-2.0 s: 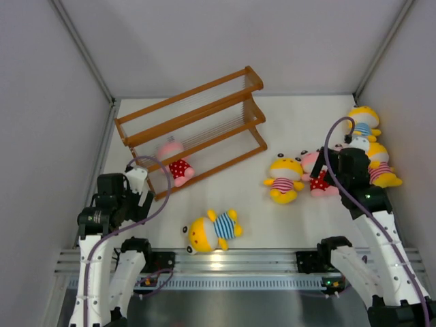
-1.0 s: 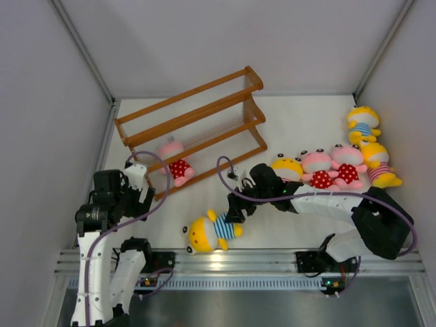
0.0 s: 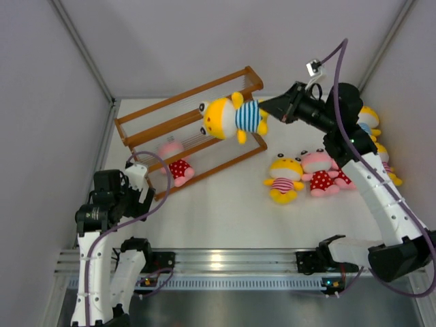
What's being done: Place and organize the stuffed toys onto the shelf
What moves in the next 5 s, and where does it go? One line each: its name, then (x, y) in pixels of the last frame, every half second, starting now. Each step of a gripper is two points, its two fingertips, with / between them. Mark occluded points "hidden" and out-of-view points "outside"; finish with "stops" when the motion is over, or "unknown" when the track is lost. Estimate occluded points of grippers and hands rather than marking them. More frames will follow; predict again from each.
yellow plush toy with blue stripes: (232, 118) (238, 71) (228, 78) (222, 79) stops
yellow plush toy with pink stripes: (284, 178) (284, 178) (284, 178) (284, 178) (284, 178) (284, 178) (284, 178) (281, 178) (264, 155) (228, 139) (215, 129)
robot's left gripper: (122, 200)/(147, 209) (121, 200)/(146, 209) (121, 200)/(146, 208) (120, 199)/(145, 208) (119, 199)/(145, 208) (120, 198)/(145, 208) (123, 198)/(147, 208) (123, 196)/(147, 206) (125, 191)/(150, 201) (126, 183)/(151, 195) (124, 183)/(149, 195)
robot's right gripper: (260, 104)/(260, 104) (267, 70)/(267, 71) (254, 80)/(254, 81) (249, 75)/(250, 91) (291, 94)/(306, 109) (299, 182)/(315, 193) (292, 191)/(307, 201) (284, 192)/(288, 194) (275, 171)/(275, 170) (242, 152)/(243, 152) (227, 137)/(228, 137)

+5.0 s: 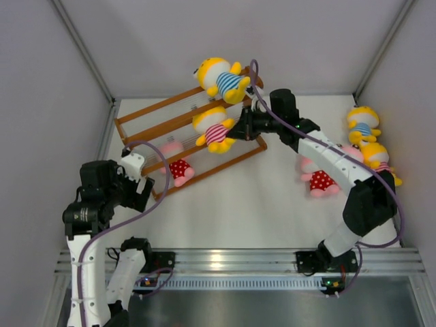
yellow plush toy with pink stripes: (214, 128) (225, 116) (230, 114) (232, 114) (232, 113) (231, 109) (230, 107) (233, 109) stops
robot's left gripper: (124, 183)/(149, 195) (122, 183)/(148, 195) (122, 183)/(147, 195) (121, 183)/(146, 196) (120, 184)/(146, 196) (119, 184)/(144, 197) (118, 184)/(144, 197) (118, 184)/(144, 197) (119, 186)/(144, 198) (118, 200)/(141, 212) (118, 203)/(142, 213)
robot's right gripper: (227, 135)/(227, 135) (237, 123)/(238, 123) (238, 118)/(249, 120) (245, 122)/(260, 123) (241, 130)/(253, 133) (245, 122)/(245, 123) (245, 121)/(246, 121) (257, 122)/(270, 122) (312, 157)/(332, 169) (319, 183)/(334, 200) (323, 187)/(323, 187)

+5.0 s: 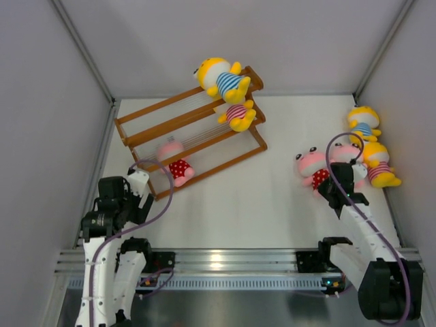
pink plush toy in polka-dot dress: (317, 172) (267, 165) (223, 158) (214, 149) (209, 149) stops
pink plush toy in polka-dot dress: (347, 164) (347, 165) (347, 165) (347, 165) (347, 165) (347, 165) (346, 163) (344, 159) (326, 154) (273, 153) (252, 148)
robot's left gripper: (118, 203)/(142, 213) (118, 202)/(143, 212) (115, 180)/(142, 190) (115, 179)/(142, 190) (114, 180)/(141, 190) (115, 181)/(142, 192) (117, 186)/(144, 197) (119, 190)/(144, 200) (114, 183)/(141, 194) (128, 182)/(153, 195) (152, 180)/(171, 199)
robot's right gripper: (323, 187)/(323, 187) (273, 181)/(274, 182) (234, 168)/(235, 169) (220, 163)/(221, 164) (214, 158)/(225, 166) (308, 152)/(327, 166) (350, 174)/(362, 193) (349, 173)/(350, 173) (336, 162)/(336, 162) (285, 165)/(285, 165) (269, 154)/(270, 154)

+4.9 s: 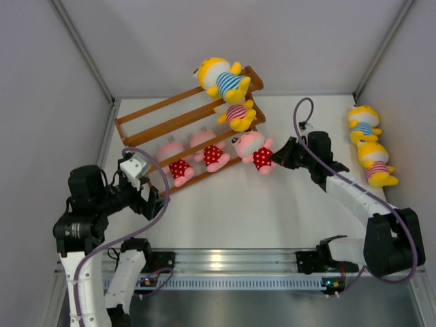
pink plush toy in polka-dot dress: (255, 151) (245, 141) (243, 136) stops
yellow plush toy with pink stripes: (376, 164) (376, 164) (376, 164) (376, 164) (375, 164) (377, 160) (297, 151) (228, 148) (194, 137) (180, 126) (175, 130)
robot's left gripper: (149, 180)/(169, 198) (157, 182)/(174, 202) (157, 182)/(174, 202) (157, 182)/(174, 202) (157, 182)/(174, 202) (150, 180)/(169, 198) (147, 169)/(167, 186) (135, 169)/(159, 184) (132, 170)/(157, 184) (132, 170)/(156, 184) (138, 170)/(161, 186)
robot's right gripper: (270, 157)/(271, 157) (257, 146)/(258, 147) (250, 141)/(256, 145) (314, 126)/(333, 141) (375, 165)/(382, 189) (375, 173)/(375, 174) (313, 150)/(314, 150) (232, 169)/(233, 169) (201, 146)/(201, 147) (185, 142)/(190, 145) (184, 147)/(200, 153)

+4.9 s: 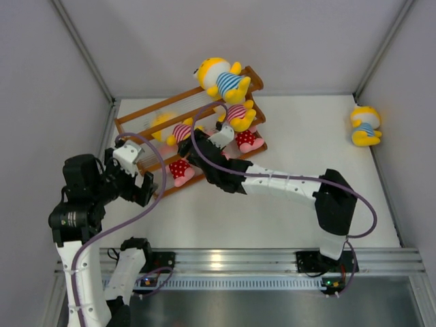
yellow plush toy with blue stripes: (221, 80) (221, 80) (221, 80) (221, 80) (221, 80) (221, 80) (221, 80) (221, 80) (219, 76) (209, 73) hidden
yellow plush toy with blue stripes: (366, 125) (366, 125) (366, 125) (366, 125) (363, 121) (366, 131) (325, 112) (274, 108) (237, 103) (228, 96) (238, 94)
robot's left gripper: (133, 170)/(157, 185) (161, 181)/(176, 201) (164, 182)/(178, 204) (162, 180)/(177, 200) (155, 174)/(172, 193) (154, 172)/(171, 189) (157, 144)/(173, 163) (184, 113)/(198, 142) (212, 101)/(223, 134) (201, 88)/(215, 120) (197, 88)/(212, 120)
robot's right gripper: (180, 143)/(196, 151) (240, 153)/(259, 154) (351, 143)/(365, 163) (368, 126)/(375, 146) (360, 131)/(364, 138) (362, 142)/(362, 142) (331, 127)/(332, 127) (291, 123)/(292, 124) (239, 114)/(239, 115) (234, 109)/(235, 109) (255, 108)/(256, 108)

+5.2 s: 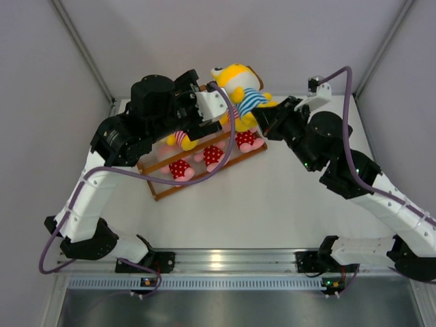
yellow plush toy with blue stripes: (244, 94) (234, 86) (224, 78) stops
robot's left gripper: (195, 87)/(211, 118) (186, 85)/(204, 114) (143, 76)/(167, 98) (111, 78)/(137, 89) (99, 81)/(125, 85) (96, 99)/(122, 100) (90, 126)/(119, 122) (80, 112)/(111, 106) (69, 122)/(99, 115) (61, 134)/(91, 125) (73, 154)/(96, 148)
robot's right gripper: (255, 109)/(256, 109) (247, 84)/(248, 84) (235, 87)/(235, 88) (235, 88)/(236, 89) (231, 94)/(247, 96) (234, 95)/(251, 97) (238, 109)/(255, 110) (241, 121)/(257, 121) (241, 127)/(257, 127) (243, 134)/(258, 134) (243, 137)/(259, 136)

